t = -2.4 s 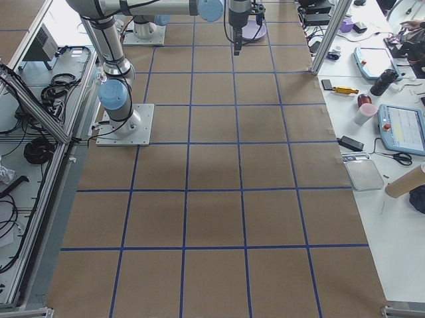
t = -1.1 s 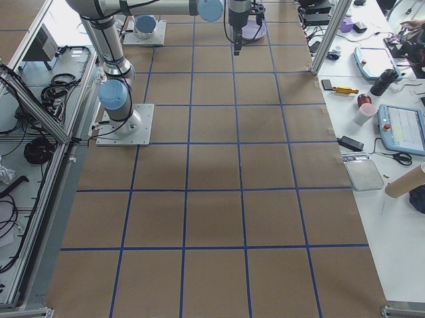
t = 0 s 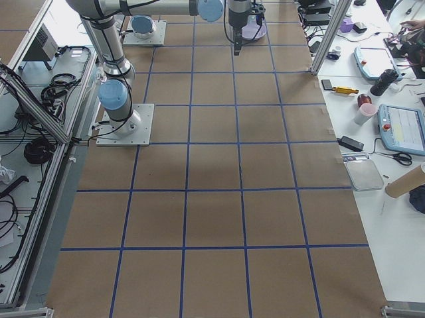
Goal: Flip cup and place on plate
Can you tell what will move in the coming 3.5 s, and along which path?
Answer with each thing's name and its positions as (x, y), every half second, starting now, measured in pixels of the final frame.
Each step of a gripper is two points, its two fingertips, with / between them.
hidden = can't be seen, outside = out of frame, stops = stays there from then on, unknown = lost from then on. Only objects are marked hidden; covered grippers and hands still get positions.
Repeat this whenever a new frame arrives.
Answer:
light blue cup: (248, 15) (248, 19) (248, 23) stops
right gripper: (250, 16)/(249, 11) (250, 21)/(249, 16) (250, 24)/(249, 20) (250, 26)/(249, 22) (249, 26)/(248, 20) (248, 25)/(248, 19) outside outside

